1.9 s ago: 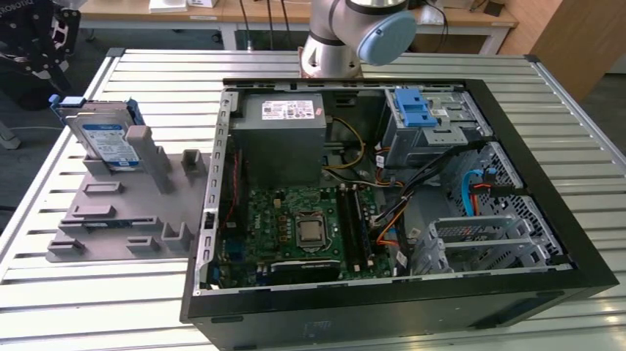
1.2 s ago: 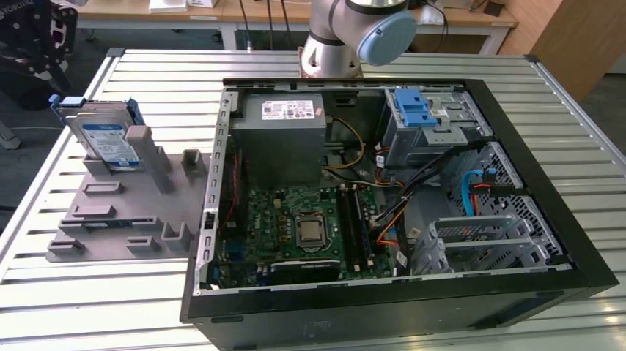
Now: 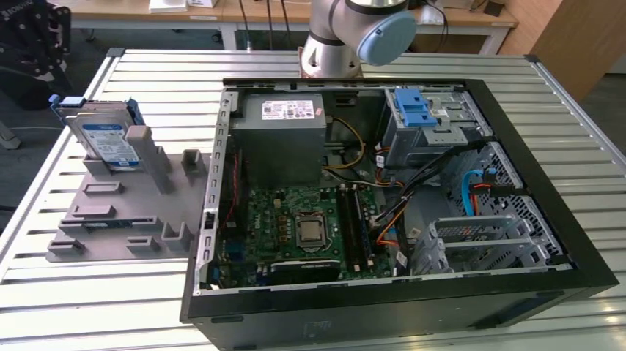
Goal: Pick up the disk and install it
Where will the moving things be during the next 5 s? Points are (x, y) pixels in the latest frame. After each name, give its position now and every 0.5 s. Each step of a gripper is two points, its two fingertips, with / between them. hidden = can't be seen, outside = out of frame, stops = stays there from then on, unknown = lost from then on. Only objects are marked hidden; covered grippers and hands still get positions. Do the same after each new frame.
gripper: (67, 92)/(66, 92) (67, 93)/(66, 93) (67, 93)/(66, 93) (70, 90)/(63, 97) (74, 86)/(60, 102) (78, 85)/(59, 107) (80, 89)/(61, 111) (80, 91)/(62, 113) (81, 94)/(64, 116) (83, 97)/(66, 118) (84, 99)/(68, 121)

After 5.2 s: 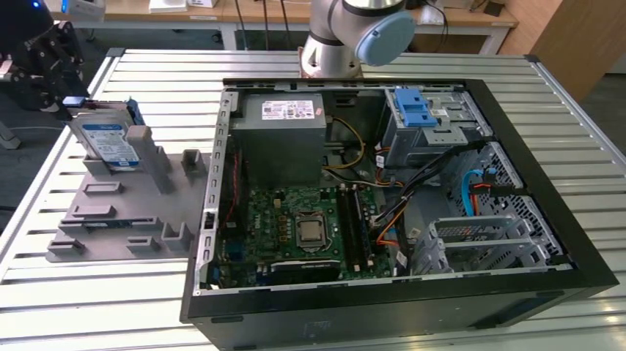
gripper: (84, 99)/(69, 121) (84, 102)/(71, 120) (85, 102)/(72, 120) (87, 106)/(74, 124) (89, 108)/(76, 126) (89, 108)/(76, 126) (90, 111)/(78, 129) (91, 113)/(79, 131) stops

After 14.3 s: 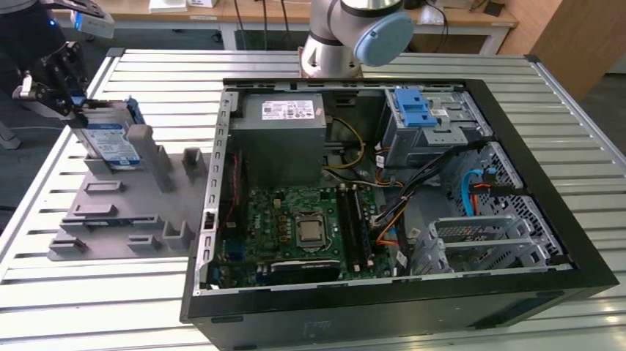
hard disk in blue caddy: (103, 132) (102, 131) (101, 129) (101, 128) (100, 127) (99, 126) (99, 125) (98, 124) stops
gripper: (89, 117)/(83, 128) (88, 115)/(82, 127) (88, 115)/(82, 127) (88, 114)/(81, 126) (87, 113)/(80, 124) (85, 110)/(78, 122) (84, 108)/(77, 120) stops

